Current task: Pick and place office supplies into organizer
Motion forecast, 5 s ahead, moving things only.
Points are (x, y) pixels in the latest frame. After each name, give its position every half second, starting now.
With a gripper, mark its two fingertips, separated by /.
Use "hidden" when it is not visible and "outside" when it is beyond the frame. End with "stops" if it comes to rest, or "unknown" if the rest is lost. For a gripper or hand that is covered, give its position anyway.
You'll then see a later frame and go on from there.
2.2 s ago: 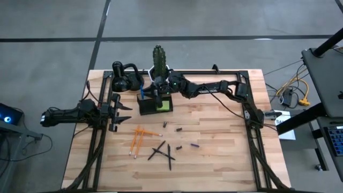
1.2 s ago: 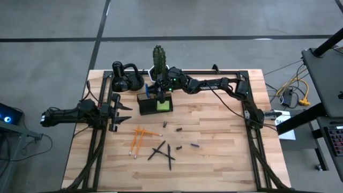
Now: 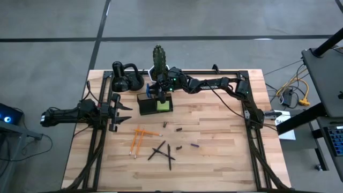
blue-handled scissors: (149, 93) (139, 98) stops
robot's right gripper: (148, 92)/(148, 89) (148, 91)/(148, 89) (148, 93)/(148, 90) (157, 109)/(156, 106) (163, 118)/(162, 116) (175, 122)/(175, 120) (191, 128)/(191, 126) (198, 140)/(198, 136) (196, 142)/(197, 136) (192, 145)/(194, 138) (195, 148)/(196, 141)

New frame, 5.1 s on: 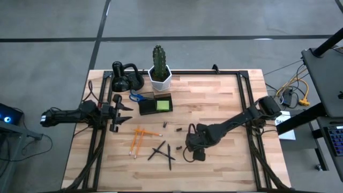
robot's right gripper: (195, 148)/(196, 141) (196, 147)/(197, 140) (195, 148)/(197, 141) (196, 148)/(197, 142) (196, 148)/(197, 143) (196, 147)/(197, 145) (196, 145)/(196, 145) (188, 139)/(188, 139) (179, 130)/(179, 130) (163, 121)/(163, 121) (152, 114)/(152, 114)

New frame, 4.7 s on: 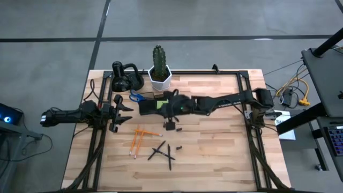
robot's left gripper: (134, 111)/(133, 117) (134, 111)/(133, 117) (135, 112)/(135, 118) (138, 112)/(138, 119) (141, 113)/(141, 119) (144, 111)/(144, 118) (145, 110)/(146, 117) (150, 109)/(151, 116) (150, 107)/(151, 114) (150, 107)/(151, 112) (150, 109)/(151, 110)
robot's right gripper: (154, 113)/(154, 113) (150, 116)/(150, 116) (148, 114)/(148, 113) stops

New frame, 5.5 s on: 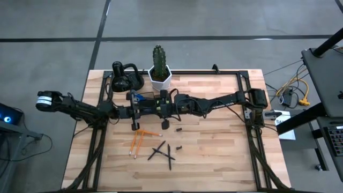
robot's right gripper: (148, 111)/(148, 108) (158, 110)/(158, 107) (168, 110)/(168, 109) (177, 106)/(177, 105) stops

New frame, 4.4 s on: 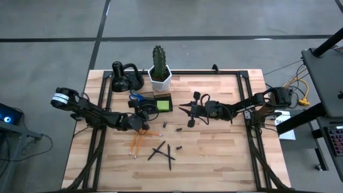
robot's left gripper: (151, 108)/(151, 109) (150, 109)/(150, 109) (150, 107)/(150, 108) (149, 106)/(150, 108) (148, 105)/(150, 107) (150, 104)/(152, 107) (160, 113)/(161, 116) (164, 126)/(164, 129) (164, 134)/(164, 137) (171, 134)/(171, 137) (156, 131)/(158, 132)

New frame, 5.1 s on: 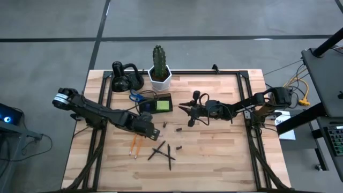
orange pencil: (139, 143) (139, 143) (139, 143) (139, 143) (139, 143) (139, 143) (139, 143) (139, 143) (140, 144) (140, 145) (147, 135)
robot's left gripper: (151, 131)/(154, 132) (141, 138)/(143, 139) (140, 139)/(143, 140) (140, 138)/(142, 139) (140, 137)/(142, 138) (142, 137)/(144, 139) (141, 137)/(143, 138) (141, 137)/(144, 139) (143, 139)/(143, 139) (145, 141)/(146, 141) (152, 132)/(152, 132)

